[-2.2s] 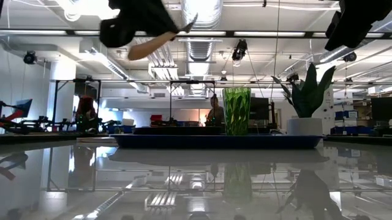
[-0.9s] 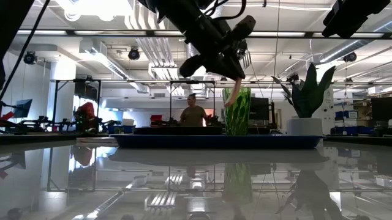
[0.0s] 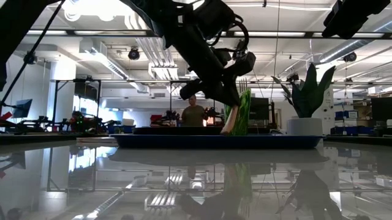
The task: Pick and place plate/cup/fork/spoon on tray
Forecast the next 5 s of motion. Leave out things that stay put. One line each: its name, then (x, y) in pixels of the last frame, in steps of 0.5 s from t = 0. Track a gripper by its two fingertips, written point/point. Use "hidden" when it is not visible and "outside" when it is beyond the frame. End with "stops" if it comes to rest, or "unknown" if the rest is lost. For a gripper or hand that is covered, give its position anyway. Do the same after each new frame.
robot's left gripper: (237, 103)/(239, 102) (236, 105)/(238, 104) (238, 106)/(240, 105) (236, 108)/(237, 107) (234, 108)/(241, 105) (234, 45)/(239, 41) outside (142, 2)/outside (137, 11)/(135, 3) stops
robot's right gripper: (324, 40)/(324, 40) (324, 40)/(324, 40) (324, 40)/(324, 40) (323, 39)/(323, 39) (323, 39)/(323, 39) (317, 52)/(317, 52) (290, 83)/(290, 83) (249, 99)/(249, 99) (221, 126)/(221, 126) (224, 150)/(224, 150) (241, 146)/(241, 146)

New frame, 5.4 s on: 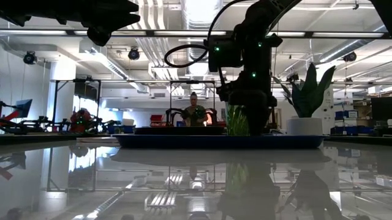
metal spoon: hidden hidden hidden hidden hidden hidden hidden hidden (343, 53) (299, 75) (291, 94)
robot's right gripper: (249, 147)/(249, 147) (270, 108)/(270, 108) (335, 72)/(335, 72) outside outside outside outside outside (336, 63)/(337, 64) (287, 84)/(287, 84) (280, 109)/(281, 109)

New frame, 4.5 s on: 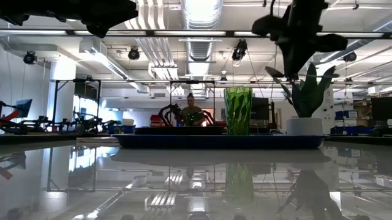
metal spoon: (299, 75) (291, 94) (284, 114) (279, 129) (279, 134) (280, 135) (280, 135) (280, 135) hidden hidden hidden
robot's right gripper: (287, 84)/(287, 84) (280, 109)/(281, 109) (275, 131)/(275, 131) (273, 141)/(274, 141) (273, 144)/(274, 144) (273, 149)/(273, 149) (273, 149)/(273, 149) (273, 149)/(273, 149) (270, 149)/(275, 149) (263, 125)/(272, 127) (266, 63)/(268, 66)

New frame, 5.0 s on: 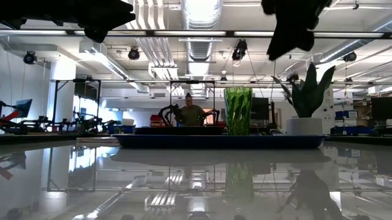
robot's left gripper: (132, 11)/(130, 5) outside outside (102, 16)/(102, 16) (90, 27)/(90, 27) (94, 47)/(94, 47) (95, 53)/(95, 53) (95, 56)/(95, 56) stops
robot's right gripper: (266, 63)/(268, 66) (258, 13)/(254, 17) (282, 23)/(279, 26) (302, 23)/(297, 25) (317, 23)/(313, 25) (327, 35)/(322, 37) (323, 62)/(318, 63) (322, 65)/(318, 67) stops

